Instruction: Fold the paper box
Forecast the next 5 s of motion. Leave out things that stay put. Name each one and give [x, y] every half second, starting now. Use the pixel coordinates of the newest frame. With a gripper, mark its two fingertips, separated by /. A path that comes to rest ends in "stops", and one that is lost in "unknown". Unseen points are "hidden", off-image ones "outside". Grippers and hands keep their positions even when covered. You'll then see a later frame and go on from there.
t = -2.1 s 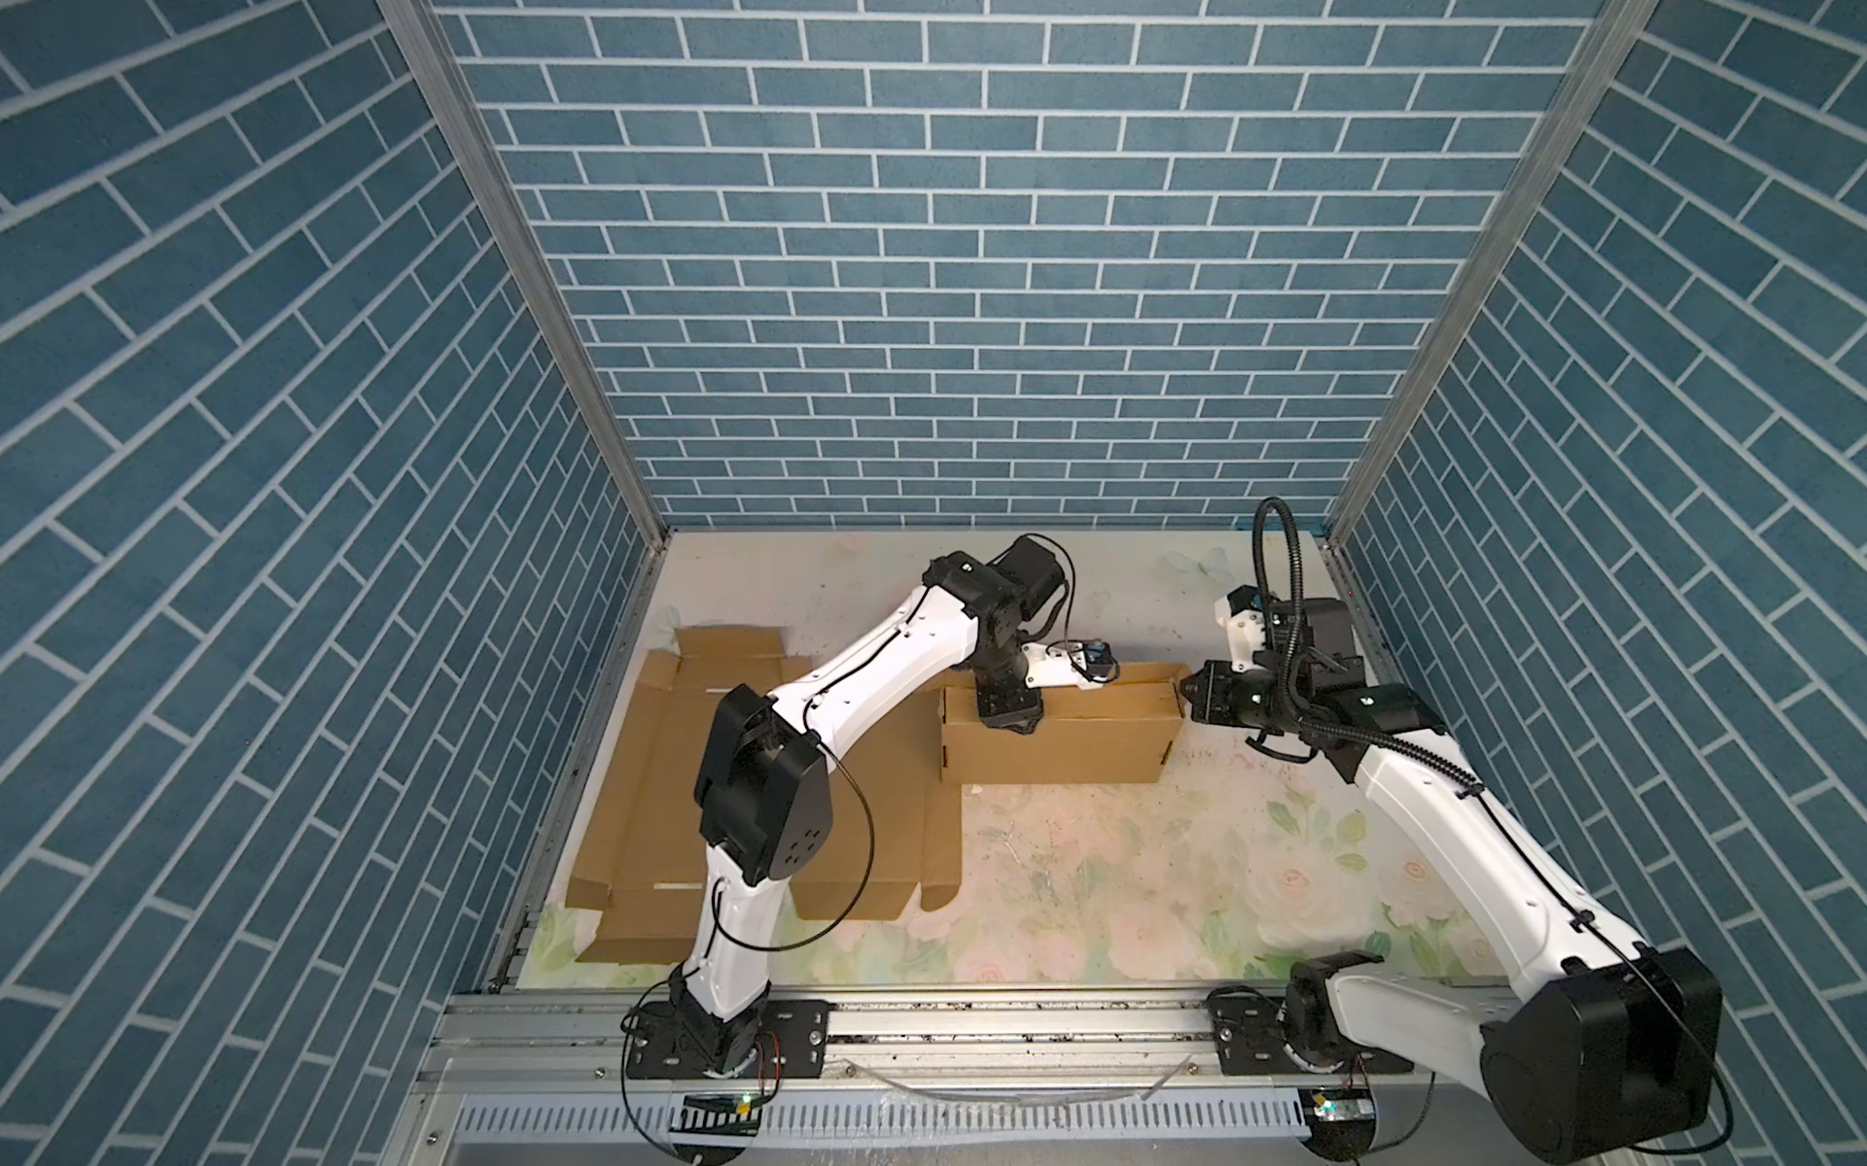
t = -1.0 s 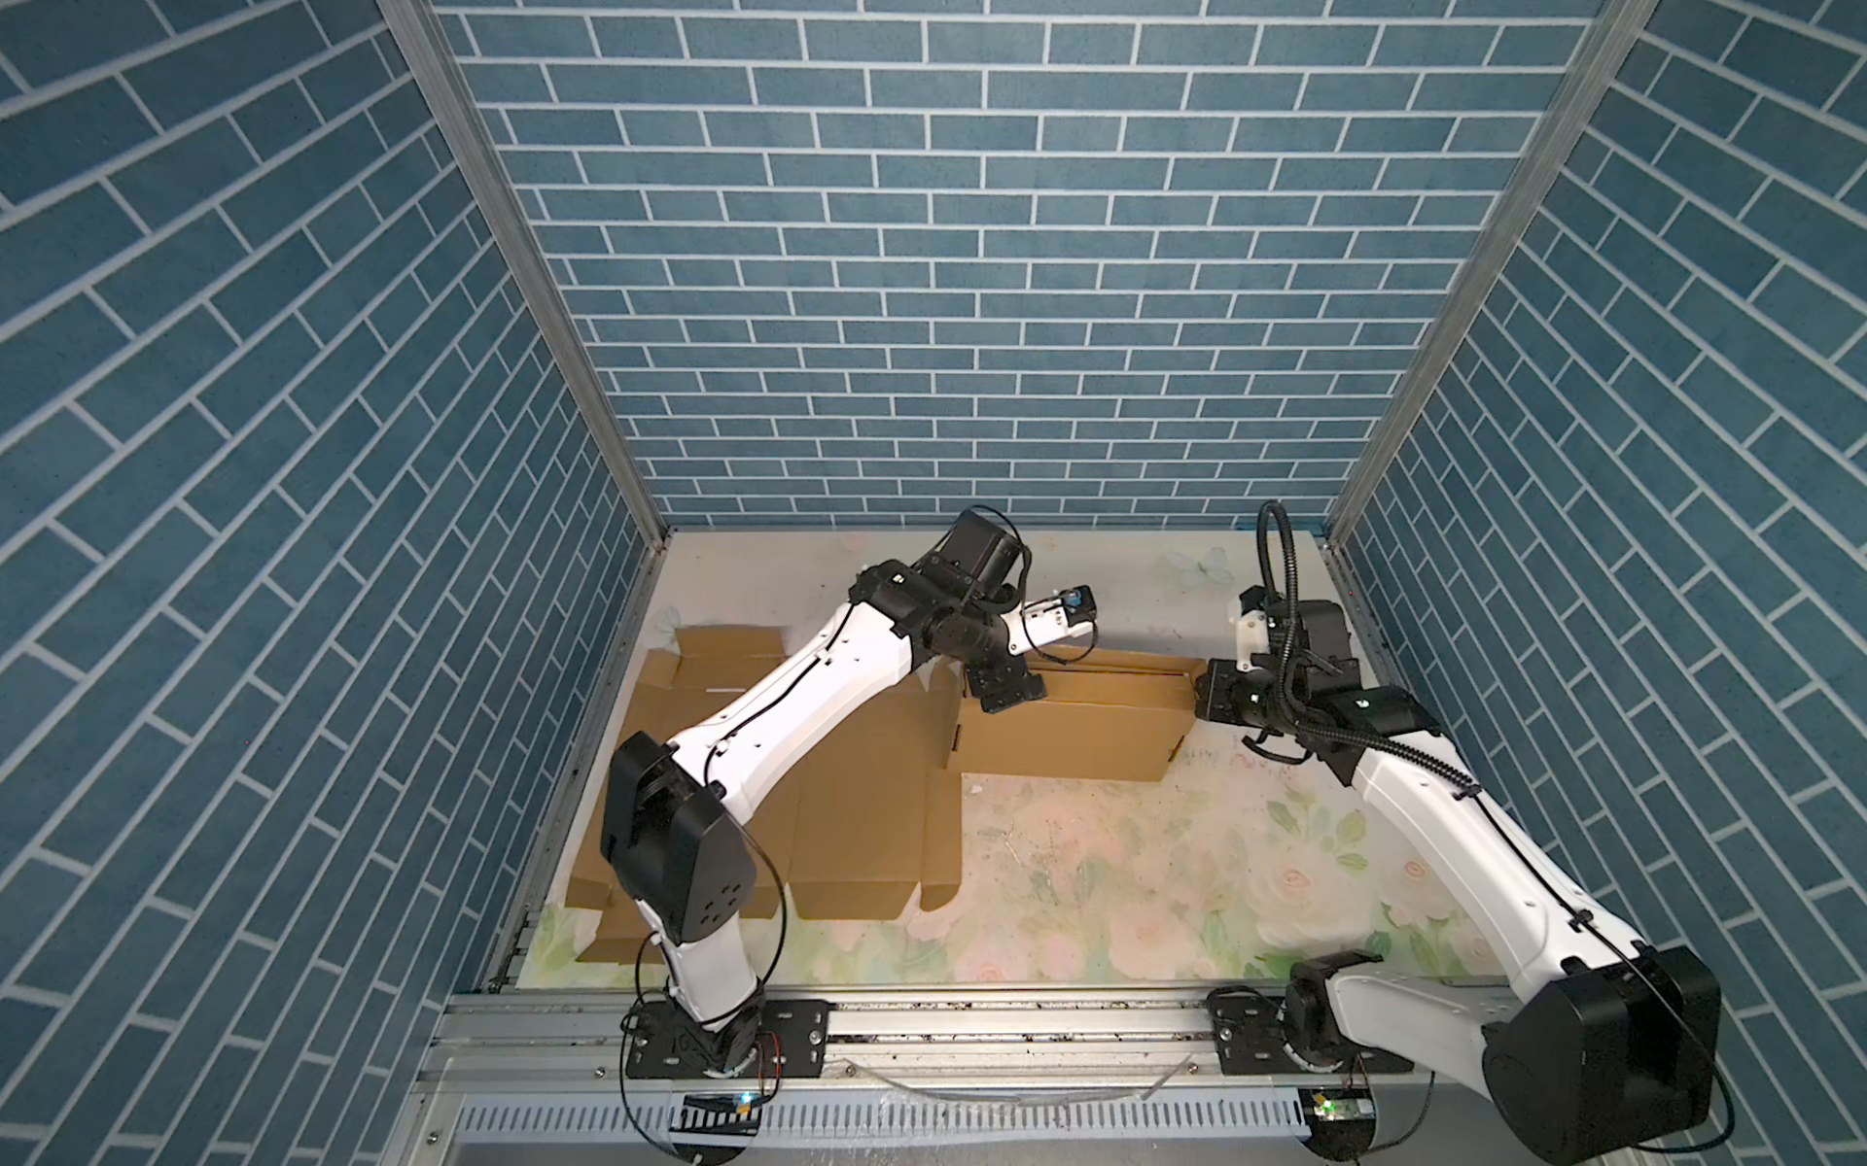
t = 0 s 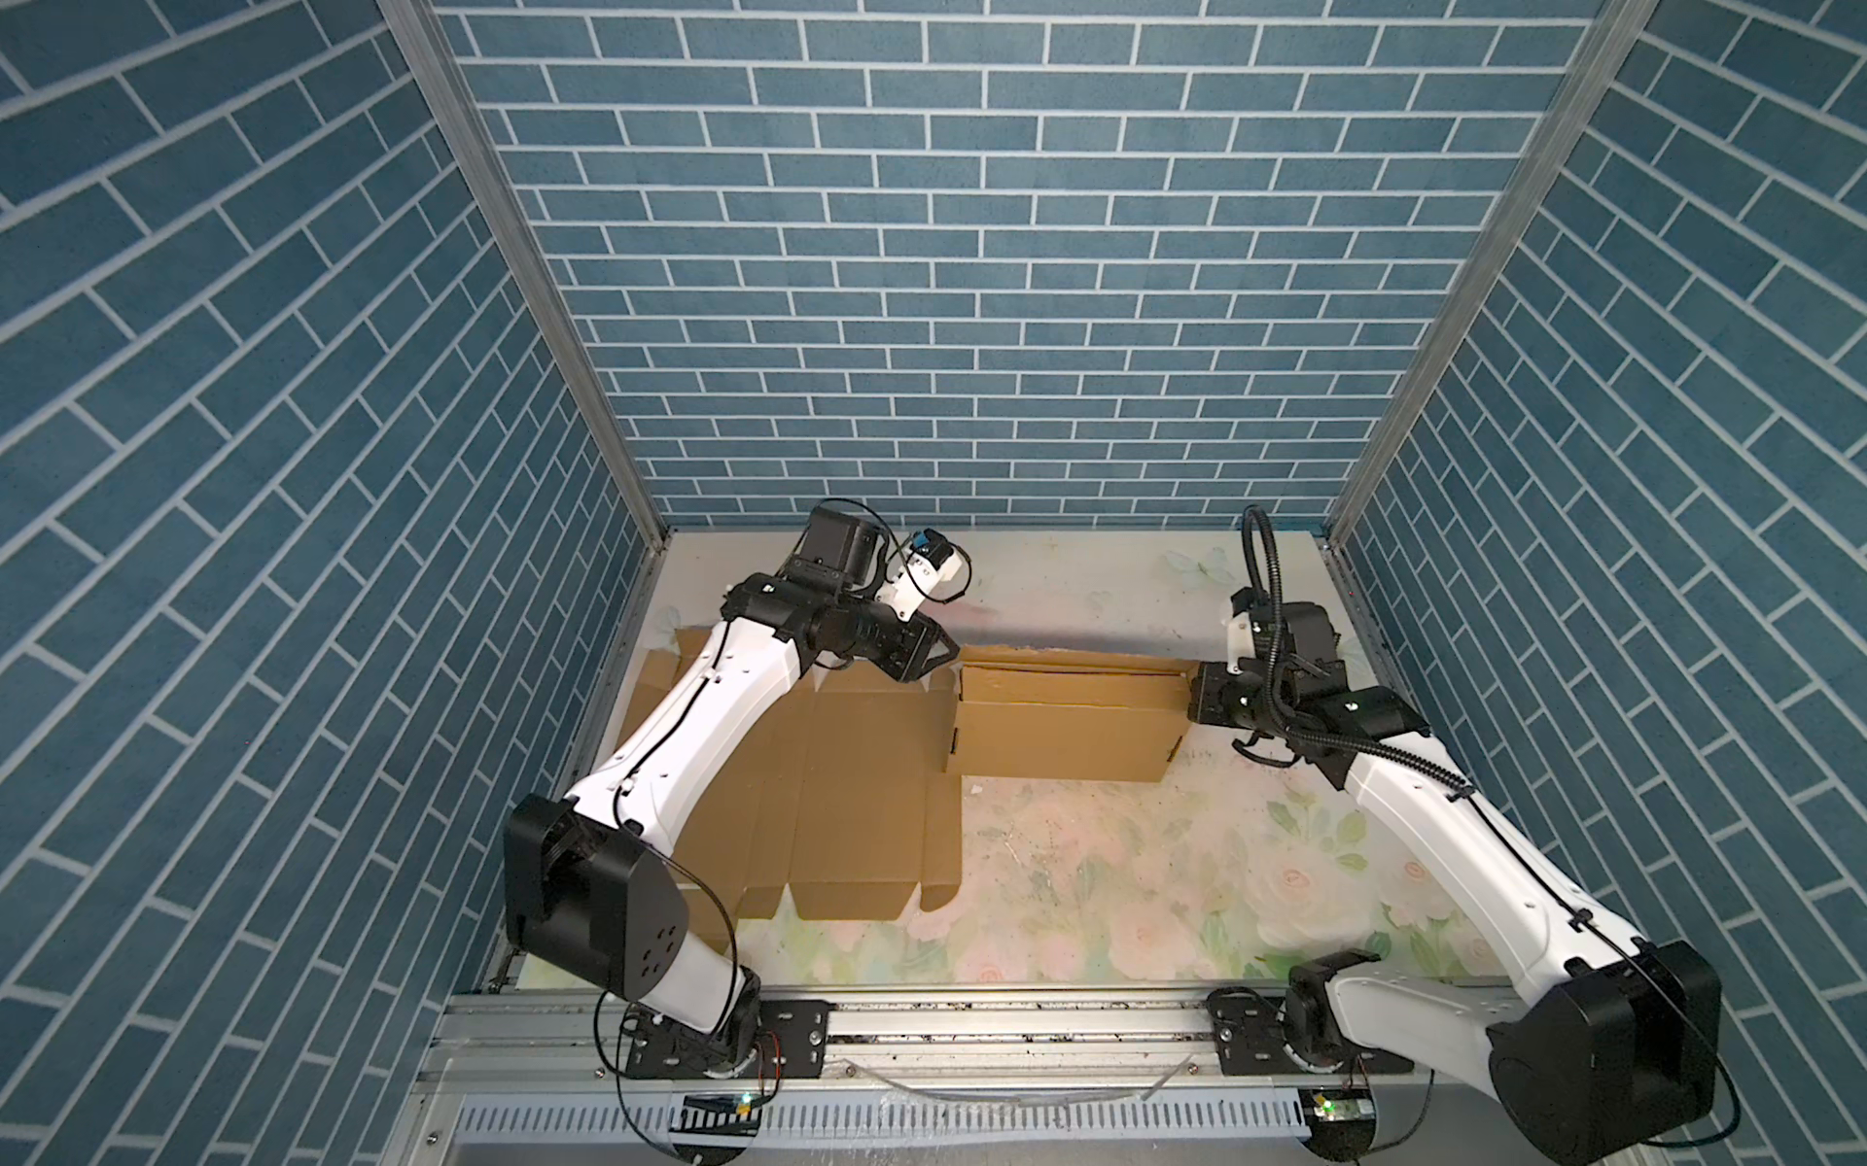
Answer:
robot's left gripper: [938, 639]/[956, 652] [942, 656]/[954, 664] [948, 665]/[949, 666] [953, 652]/[954, 653] [937, 658]/[957, 665] [933, 658]/[951, 665] [942, 664]/[946, 665] [948, 672]/[953, 673] [954, 682]/[958, 682] stops

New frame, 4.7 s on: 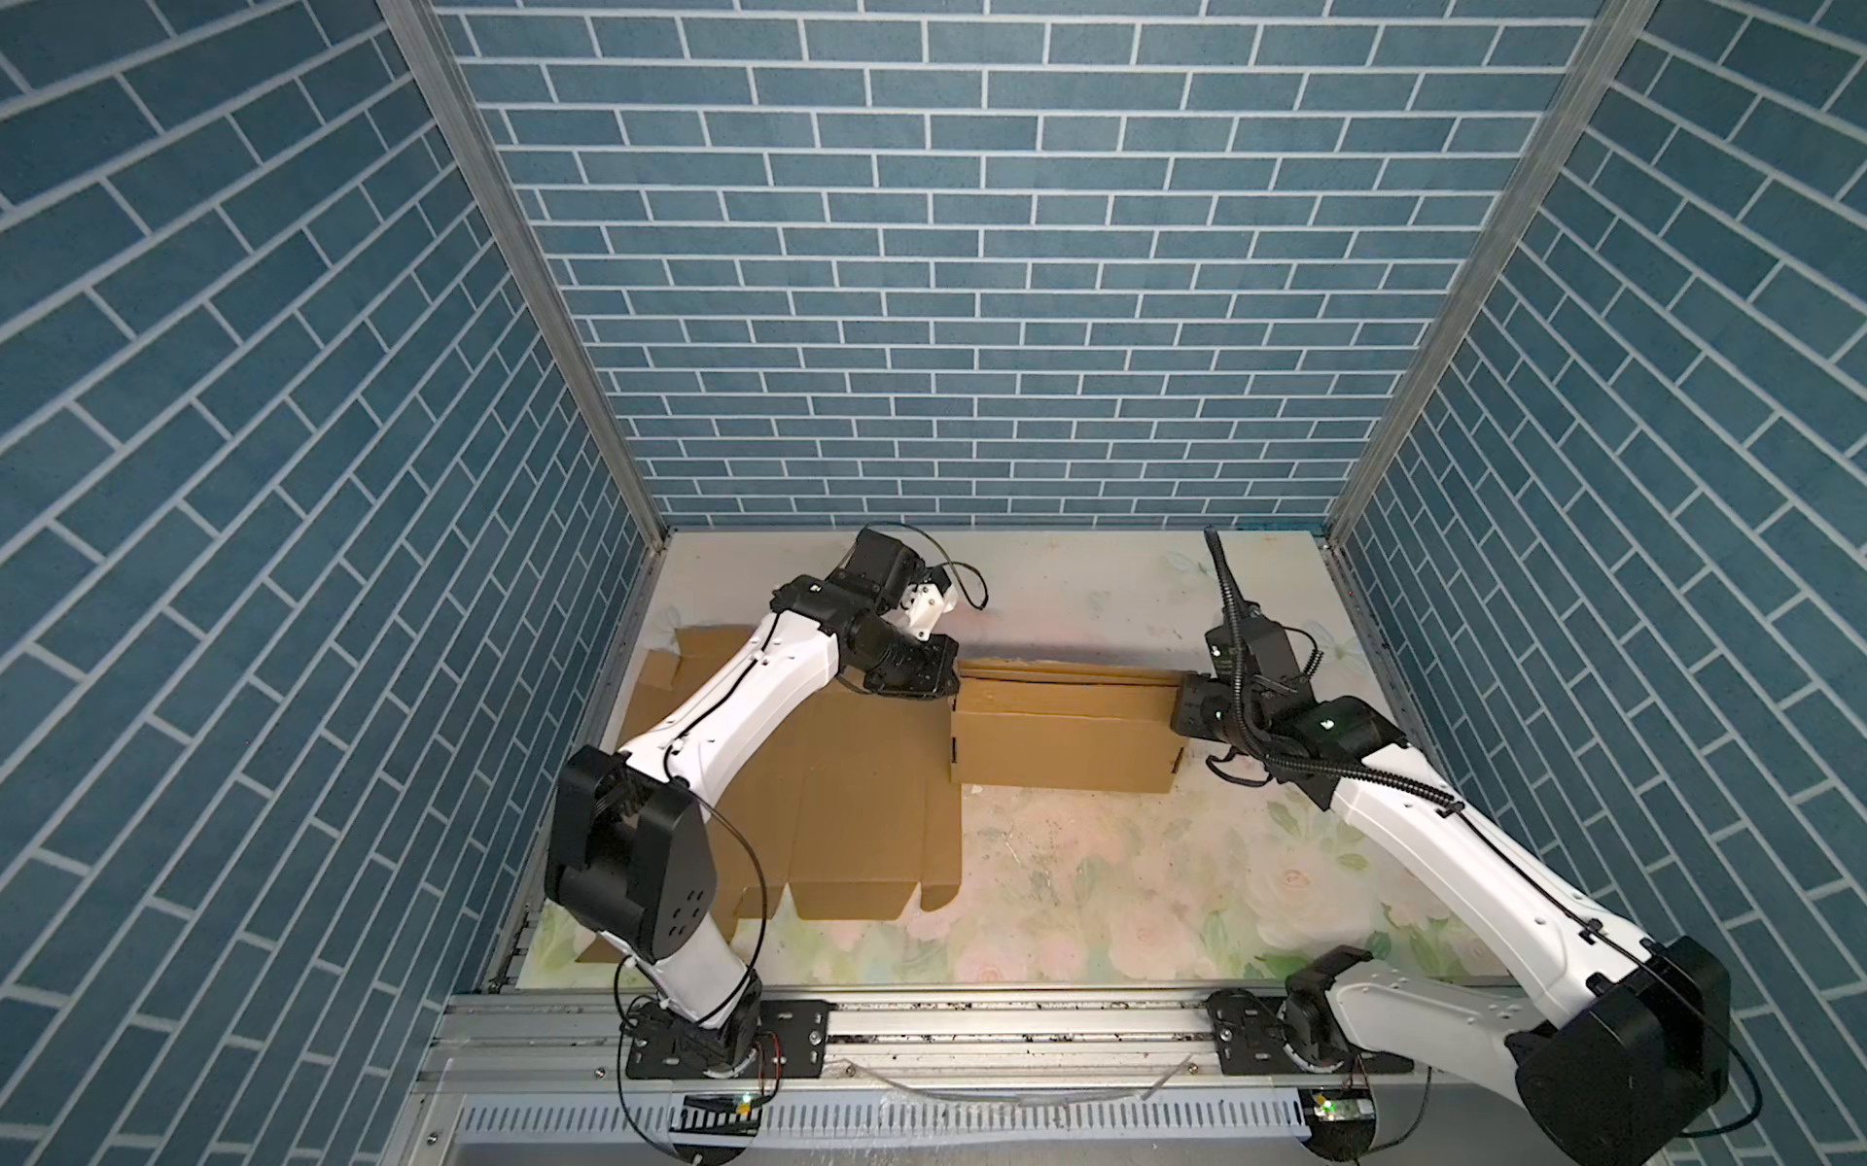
folded brown cardboard box: [1068, 723] [1065, 729] [1067, 725] [1070, 723] [1071, 727] [1071, 729] [1071, 729] [1074, 732] [1078, 732] [1082, 699] [1085, 644]
robot's left gripper: [955, 689]/[957, 689] [952, 689]/[953, 689] [952, 688]/[953, 688] [955, 689]/[957, 689] [955, 689]/[959, 690] [948, 689]/[974, 692] [943, 678]/[971, 676] [956, 695]/[976, 694] [958, 693]/[977, 693] [959, 693]/[979, 692] [972, 621]/[992, 615]
robot's right gripper: [1191, 695]/[1192, 695] [1172, 698]/[1199, 701] [1138, 699]/[1182, 650] [1082, 719]/[1097, 646] [1071, 713]/[1076, 669] [1072, 712]/[1076, 688] [1069, 719]/[1074, 694] [1133, 668]/[1174, 641] [1184, 681]/[1214, 688] [1176, 697]/[1198, 704] [1186, 609]/[1199, 617]

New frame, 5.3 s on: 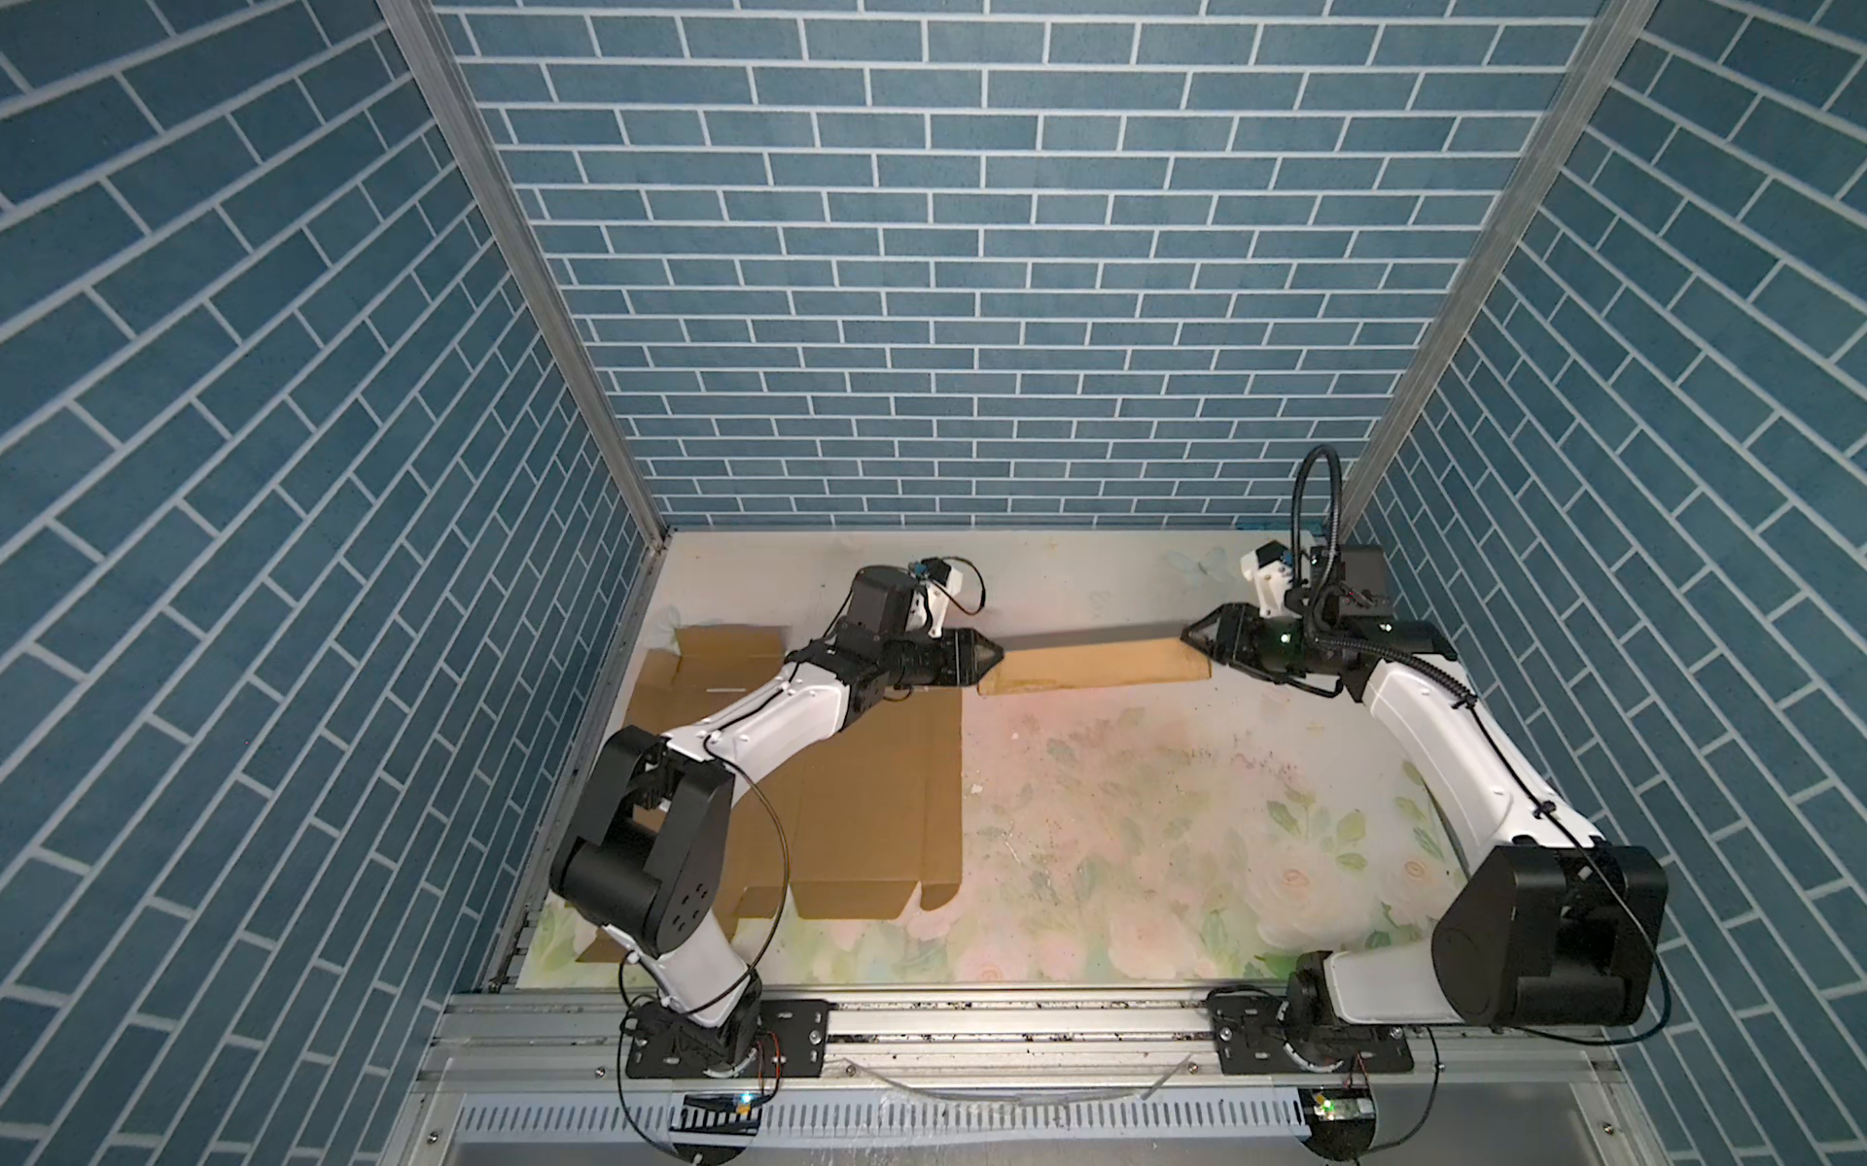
folded brown cardboard box: [1094, 665] [1100, 682] [1105, 698] [1166, 646] [1196, 635] stops
unfolded brown cardboard box blank: [767, 790] [767, 790] [767, 790] [767, 790] [767, 790] [767, 789] [767, 787] [767, 785] [789, 777] [830, 765] [871, 752]
robot's left gripper: [976, 652]/[1002, 652] [962, 694]/[995, 697] [995, 710]/[1029, 710] [1079, 647]/[1110, 647] [1075, 647]/[1113, 648] [882, 591]/[954, 610] [814, 724]/[836, 718] [811, 785]/[827, 775] [829, 771]/[842, 761] [866, 728]/[882, 712] [770, 688]/[792, 674]
robot's right gripper: [1184, 635]/[1207, 645] [1176, 716]/[1217, 743] [1164, 713]/[1199, 741] [1233, 629]/[1270, 657] [1276, 623]/[1332, 648] [1093, 679]/[1139, 693] [960, 758]/[1000, 771] [923, 751]/[958, 769] [919, 727]/[949, 745] [965, 734]/[1007, 740] [945, 806]/[980, 806]

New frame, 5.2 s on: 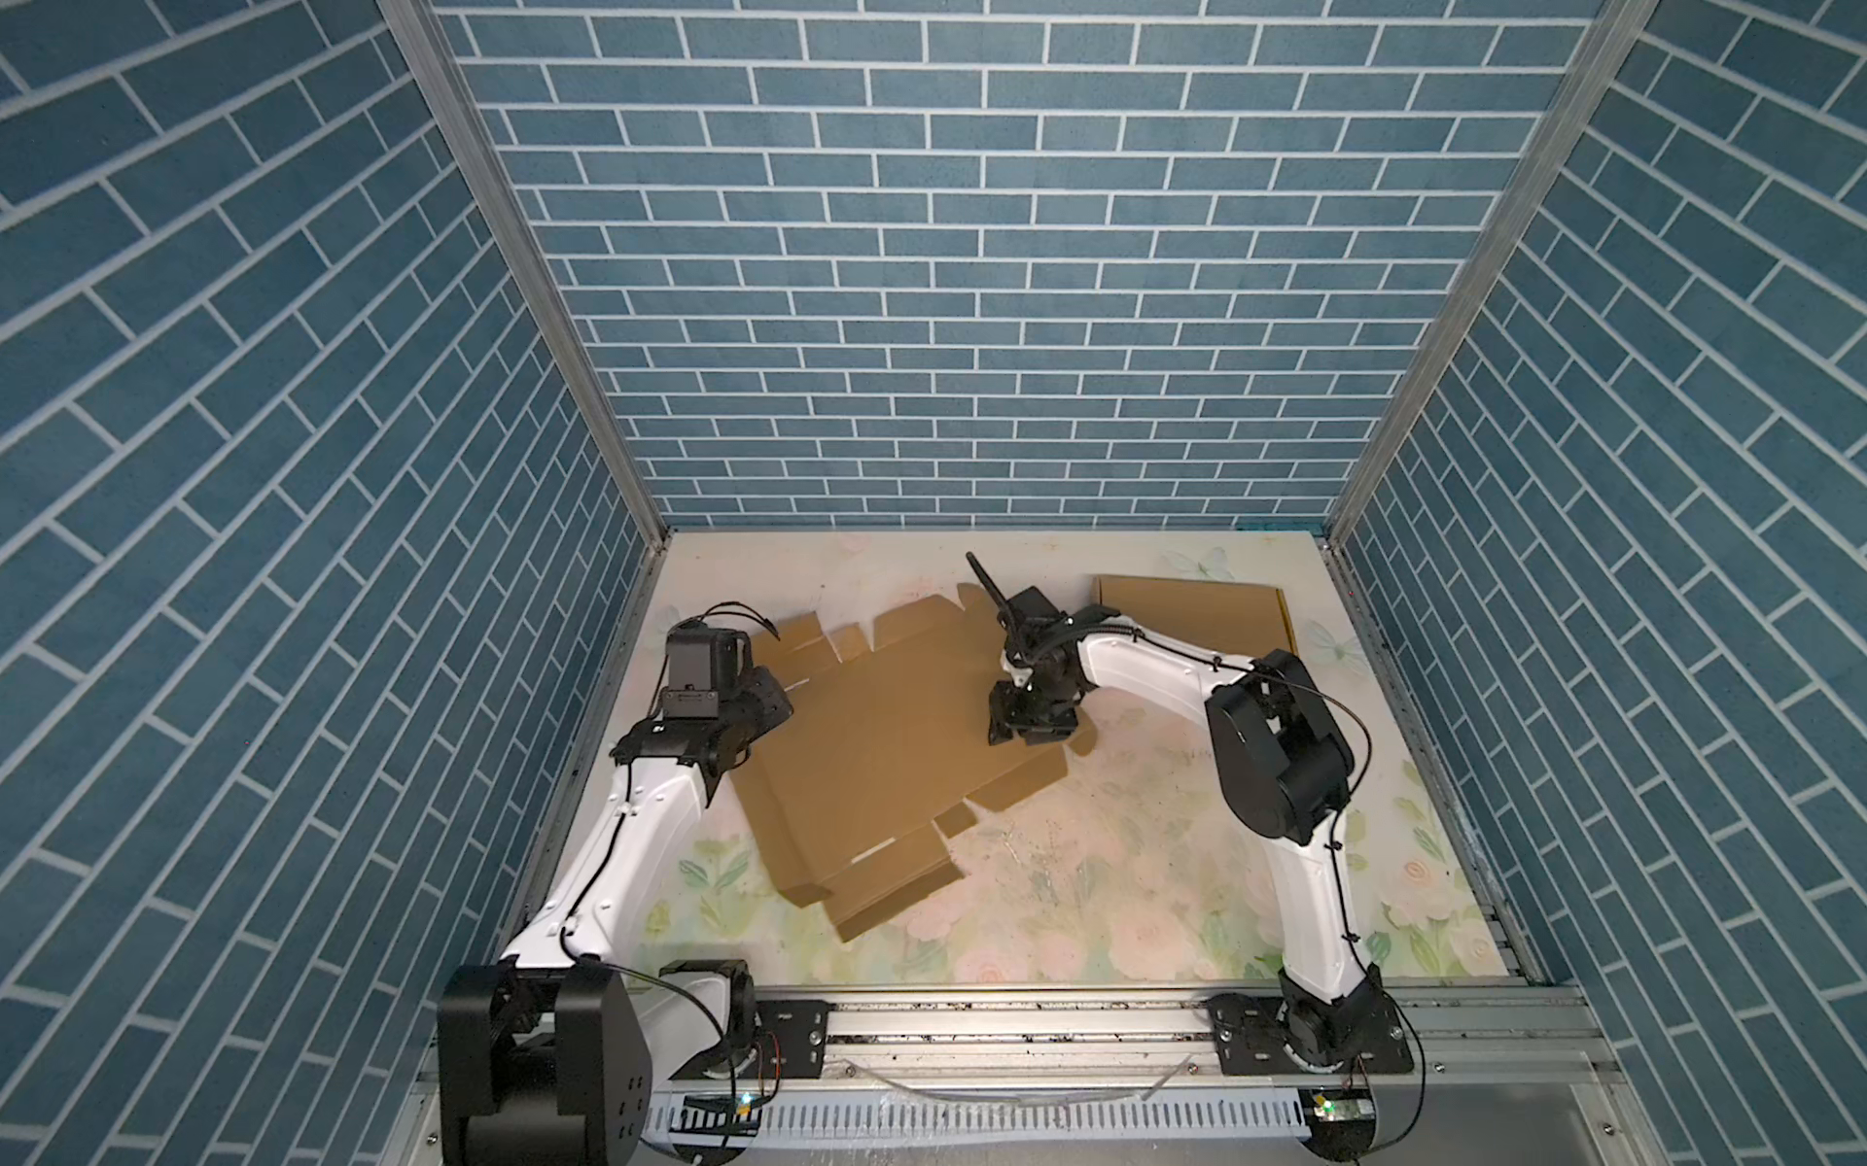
unfolded brown cardboard box blank: [890, 746] [892, 737] [873, 736] [845, 732] [891, 684] [896, 682] [898, 680] [896, 672] [891, 684] [901, 742] [893, 776]
robot's left gripper: [756, 703]/[778, 689] [792, 771]/[810, 759] [812, 813]/[829, 803] [828, 842]/[845, 831] [927, 772]/[943, 762] [966, 724]/[982, 717] [875, 690]/[893, 683] [847, 707]/[863, 699] [842, 650]/[860, 643] [845, 687]/[865, 681] [873, 743]/[890, 738]
robot's right gripper: [992, 741]/[1026, 741] [994, 671]/[1036, 668] [1016, 755]/[1061, 774] [953, 667]/[990, 684] [1057, 676]/[1105, 692] [1016, 751]/[1059, 776] [955, 780]/[986, 816] [919, 763]/[933, 795] [938, 770]/[939, 771] [1048, 726]/[1049, 726] [1035, 711]/[1059, 700]

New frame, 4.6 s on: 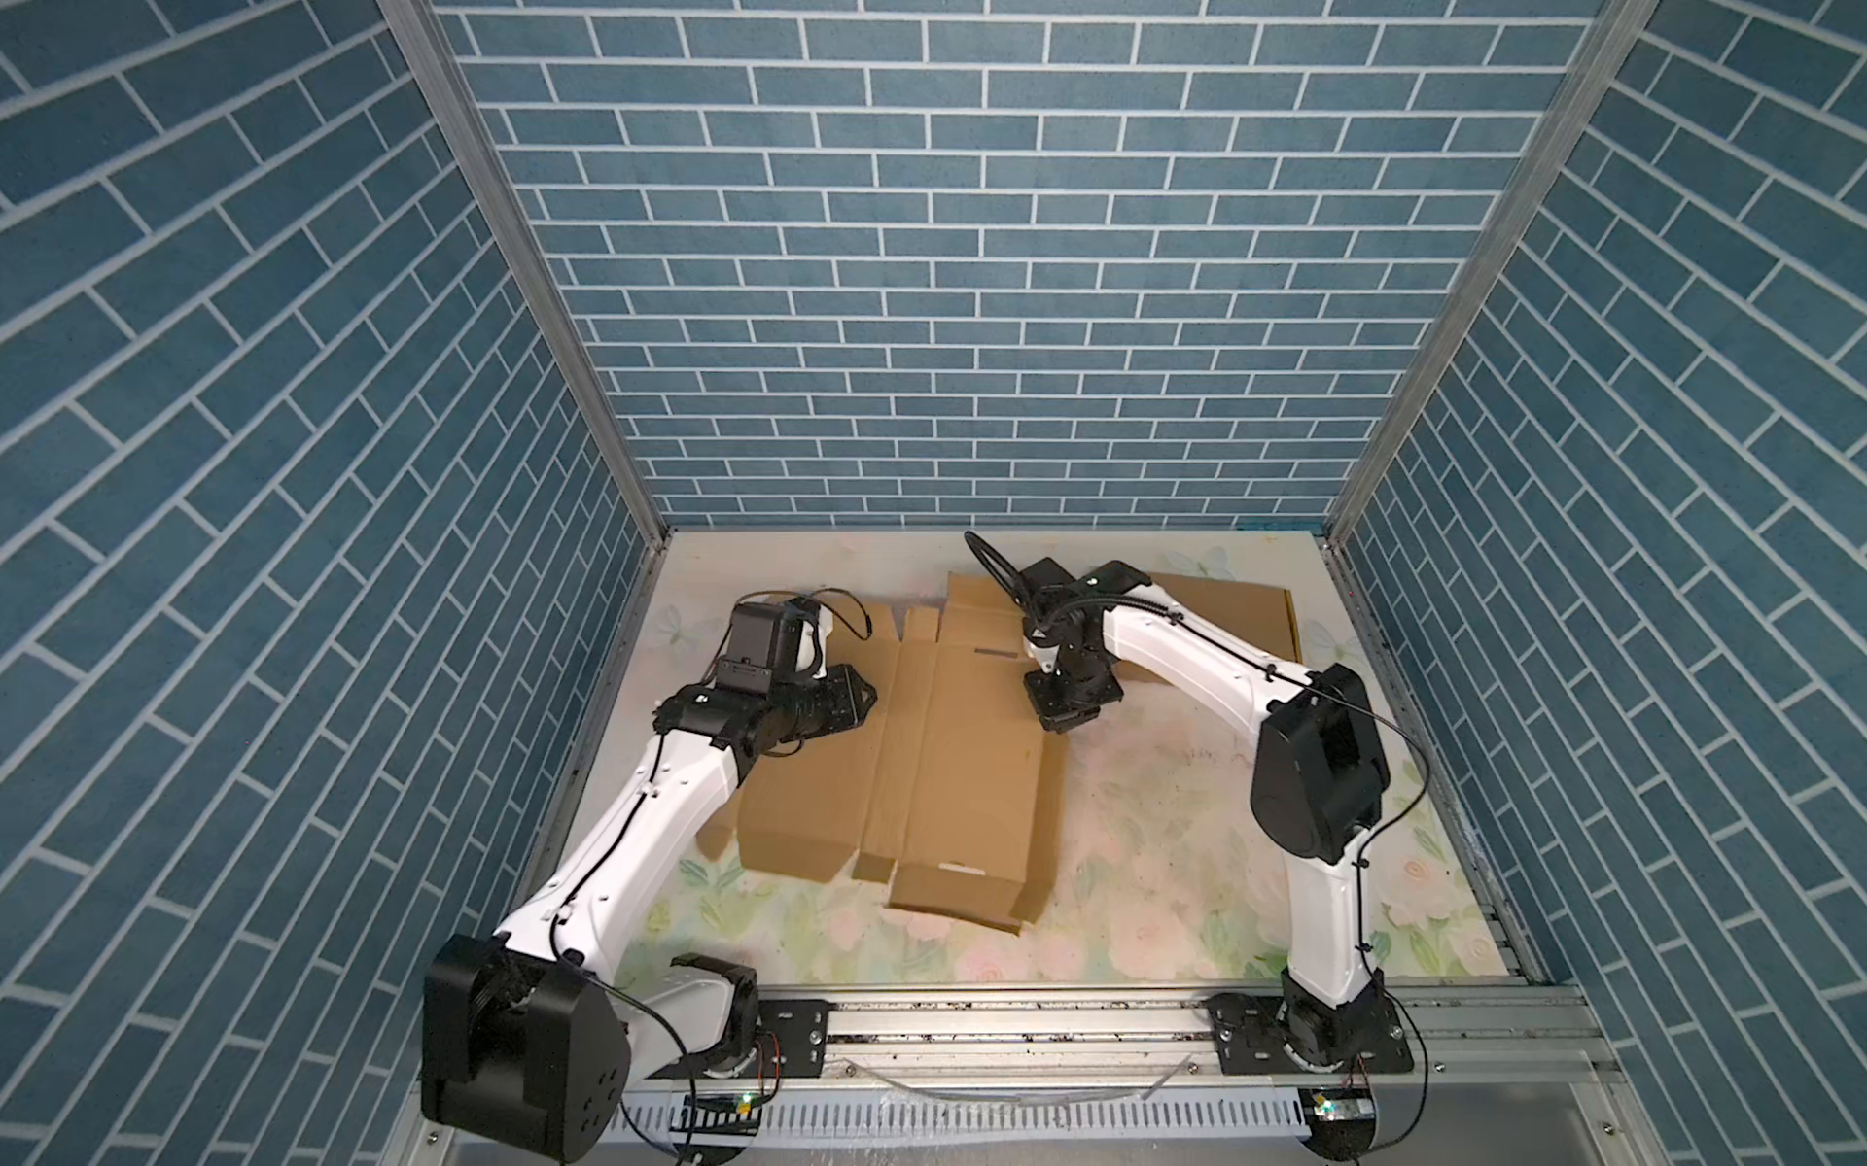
unfolded brown cardboard box blank: [904, 755] [890, 781] [890, 780] [889, 778] [887, 775] [1015, 767] [1062, 758] [1049, 754] stops
robot's left gripper: [856, 699]/[875, 694] [875, 751]/[890, 747] [870, 778]/[883, 774] [862, 796]/[874, 791] [881, 800]/[893, 795] [845, 693]/[859, 689] [841, 699]/[856, 694] [868, 614]/[899, 605] [941, 600]/[977, 595] [966, 613]/[994, 607] [857, 582]/[885, 575]
robot's right gripper: [1059, 728]/[1061, 728] [1041, 712]/[1072, 701] [1061, 746]/[1105, 758] [1023, 750]/[1053, 762] [1029, 748]/[1030, 748] [1109, 671]/[1110, 670] [1096, 645]/[1096, 645] [1072, 653]/[1072, 652] stops

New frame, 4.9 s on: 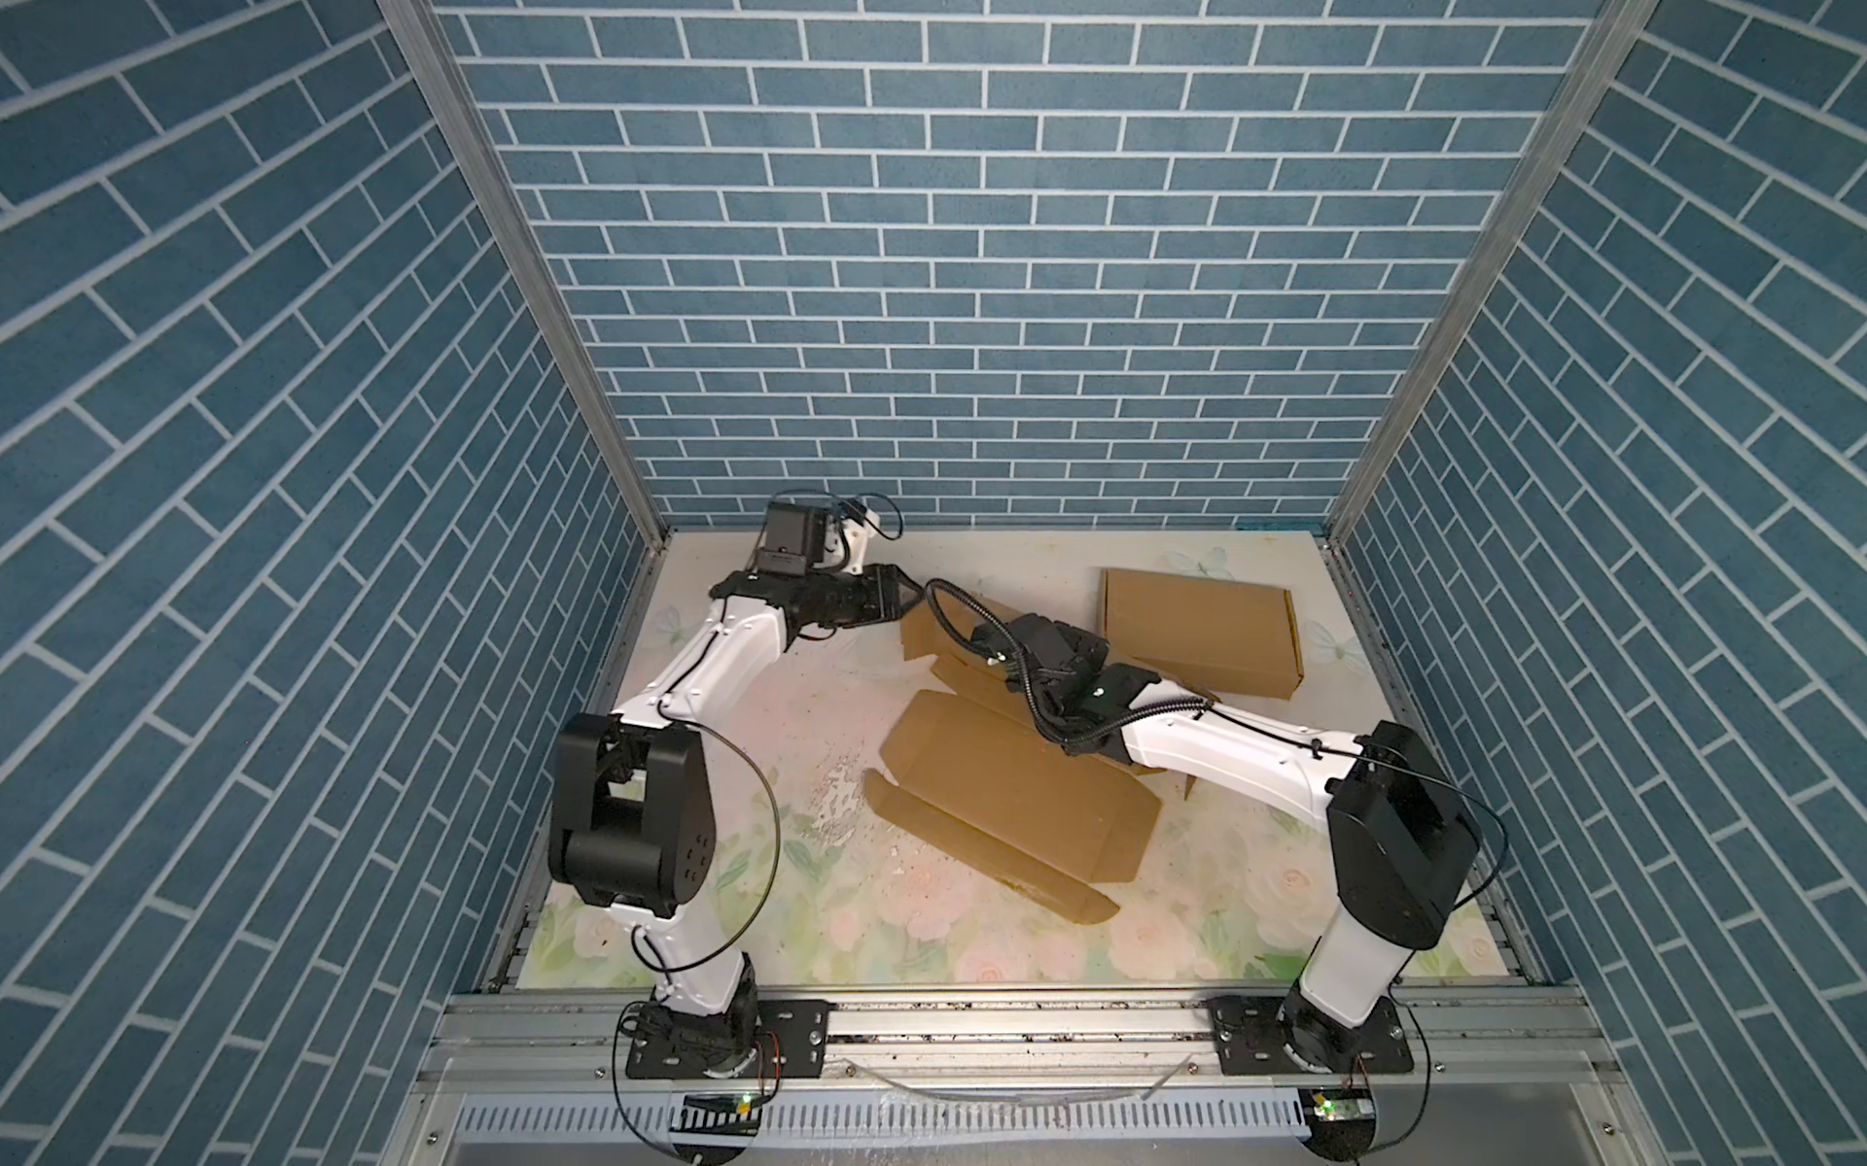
unfolded brown cardboard box blank: [1039, 752] [1039, 761] [1036, 778] [1034, 781] [1033, 784] [1025, 774] stops
robot's left gripper: [892, 598]/[921, 593] [860, 597]/[889, 591] [897, 626]/[921, 628] [905, 676]/[931, 680] [915, 686]/[941, 690] [913, 677]/[936, 683] [913, 670]/[937, 675] [924, 665]/[934, 668] stops
robot's right gripper: [1069, 641]/[1069, 640] [1066, 644]/[1066, 643] [1060, 644]/[1060, 643] [1057, 646]/[1058, 645] [1052, 651]/[1053, 649] [1037, 656]/[1037, 655] [1032, 661]/[1032, 660] [1028, 663]/[1029, 659] [1021, 689]/[1040, 650] [1003, 596]/[1041, 585] [962, 634]/[999, 628]

